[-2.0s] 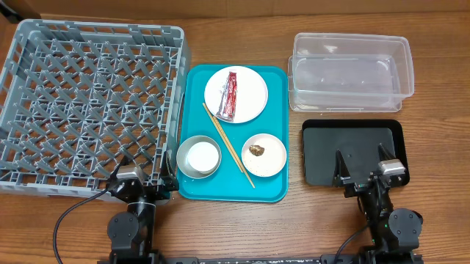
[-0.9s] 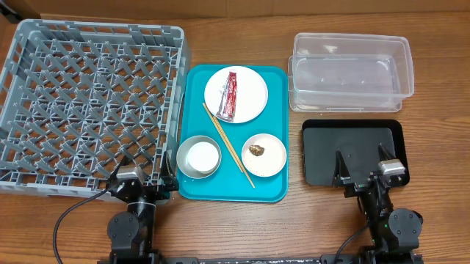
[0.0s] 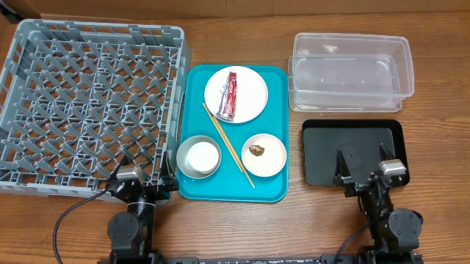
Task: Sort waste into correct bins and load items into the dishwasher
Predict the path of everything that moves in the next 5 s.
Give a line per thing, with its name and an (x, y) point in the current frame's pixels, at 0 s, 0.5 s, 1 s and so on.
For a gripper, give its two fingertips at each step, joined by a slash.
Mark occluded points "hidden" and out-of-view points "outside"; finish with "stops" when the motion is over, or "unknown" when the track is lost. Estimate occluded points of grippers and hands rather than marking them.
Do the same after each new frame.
red wrapper: (228, 96) (228, 96) (228, 96) (228, 96) (228, 96) (228, 96) (228, 96) (228, 96) (235, 88) (265, 63) (321, 49)
robot's left gripper: (128, 157)/(165, 153) (128, 158)/(166, 154) (124, 158)/(163, 152) (124, 161)/(163, 154) (133, 164)/(171, 156) (133, 164)/(171, 156) (119, 171)/(158, 160) stops
robot's right gripper: (340, 150)/(380, 146) (341, 150)/(379, 147) (343, 147)/(381, 148) (335, 132)/(373, 136) (315, 125)/(349, 125) (292, 125)/(326, 120) (246, 85)/(280, 77) (221, 110)/(244, 103) (234, 112)/(234, 112) (271, 69)/(271, 69) (296, 57)/(328, 64)

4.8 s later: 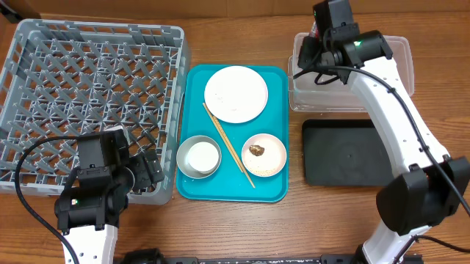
red wrapper: (316, 34) (328, 72) (328, 72) (328, 72) (328, 72) (332, 72) stops
white paper napkin: (235, 94) (235, 94) (234, 94) (232, 94) (278, 43) (311, 74) (316, 84) stops
robot's right gripper: (307, 59)/(319, 62) (268, 49)/(299, 55) (224, 93)/(250, 90) (231, 107)/(234, 107) (287, 60)/(288, 60) (317, 63)/(344, 69) (328, 85)/(357, 92) (271, 134)/(297, 129) (245, 166)/(265, 158) (238, 171)/(252, 163) (247, 173)/(252, 171)

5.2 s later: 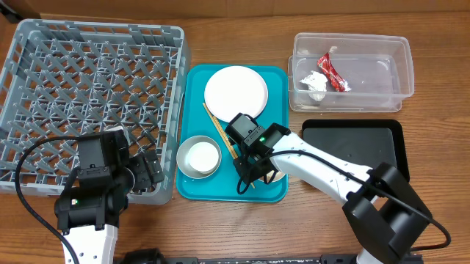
pale pink bowl: (266, 161) (275, 150) (321, 134) (331, 142) (336, 137) (336, 134) (337, 131) (325, 131) (306, 126) (286, 126) (264, 134)
brown food scrap: hidden hidden hidden (339, 145) (344, 152) (349, 156) (350, 156) (350, 156) (350, 156) hidden hidden
white rice: (265, 163) (274, 152) (321, 136) (334, 146) (343, 159) (341, 156) stops
robot's right gripper: (250, 171)/(251, 171) (259, 153)/(259, 153) (305, 124)/(305, 124) (328, 130)/(328, 130) (346, 123)/(346, 123) (348, 119)/(348, 120) (349, 116)/(349, 116) (327, 121)/(327, 121) (304, 116)/(304, 116) (255, 131)/(256, 131) (247, 150)/(256, 146)

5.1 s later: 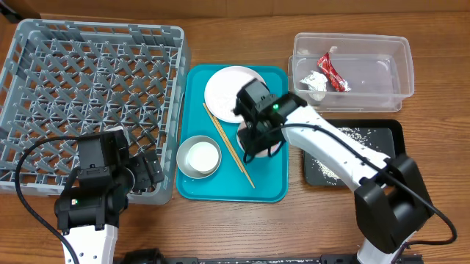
white cup: (203, 157) (203, 157) (209, 155) (228, 125) (242, 87) (226, 91) (212, 103) (212, 103) (182, 107) (109, 133) (105, 147)
grey bowl: (198, 157) (198, 157) (199, 158) (206, 157) (211, 153) stops
robot's left gripper: (116, 174)/(155, 162) (116, 174)/(155, 162) (116, 174)/(155, 162) (122, 163)/(160, 152) (176, 109)/(201, 117) (213, 91)/(224, 122) (217, 85)/(226, 119) (219, 95)/(225, 113) (175, 110)/(190, 113) (101, 145)/(122, 136) (95, 151)/(116, 141)
robot's right gripper: (243, 146)/(254, 141) (213, 146)/(226, 139) (222, 155)/(223, 155) (242, 113)/(242, 113) (259, 91)/(259, 91) (239, 99)/(239, 99) (227, 110)/(227, 110) (226, 108)/(231, 111) (307, 97)/(322, 104) (384, 97)/(402, 107) (384, 97)/(402, 107)

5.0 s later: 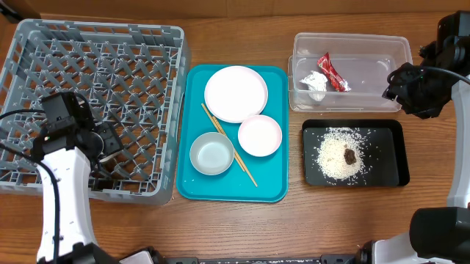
grey bowl: (211, 153) (211, 153) (211, 153) (211, 153) (211, 152) (210, 151) hidden hidden (142, 99) (131, 114) (122, 117)
robot's left gripper: (95, 151)/(116, 141) (90, 160)/(125, 143) (100, 125)/(136, 112) (198, 122)/(230, 130) (224, 159)/(243, 166) (229, 160)/(229, 160) (185, 102)/(186, 102) (149, 95)/(149, 95) (141, 95)/(141, 95) (125, 118)/(135, 105) (97, 124)/(116, 107)
robot's right gripper: (384, 97)/(402, 107) (384, 98)/(402, 108) (382, 99)/(404, 111) (373, 95)/(410, 115) stops

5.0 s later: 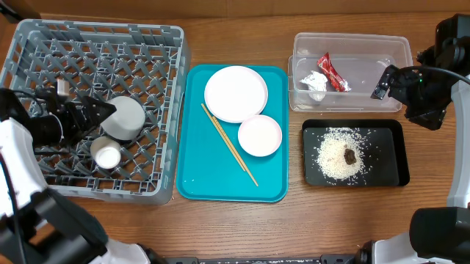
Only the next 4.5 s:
pale pink bowl: (260, 136) (260, 136) (260, 136) (257, 135) (241, 123) (210, 76) (177, 66) (144, 65) (117, 67) (114, 77)
wooden chopstick: (223, 138) (223, 138) (223, 138) (216, 139) (188, 146) stops
wooden chopstick: (236, 151) (236, 151) (236, 151) (228, 155) (199, 170) stops
robot's left gripper: (97, 124)/(116, 107) (155, 97)/(186, 99) (240, 116)/(269, 136) (258, 149)/(267, 156) (262, 139)/(262, 139) (236, 75)/(236, 75) (164, 49)/(164, 49) (136, 52)/(136, 52) (113, 71)/(114, 62) (93, 92)/(98, 74)

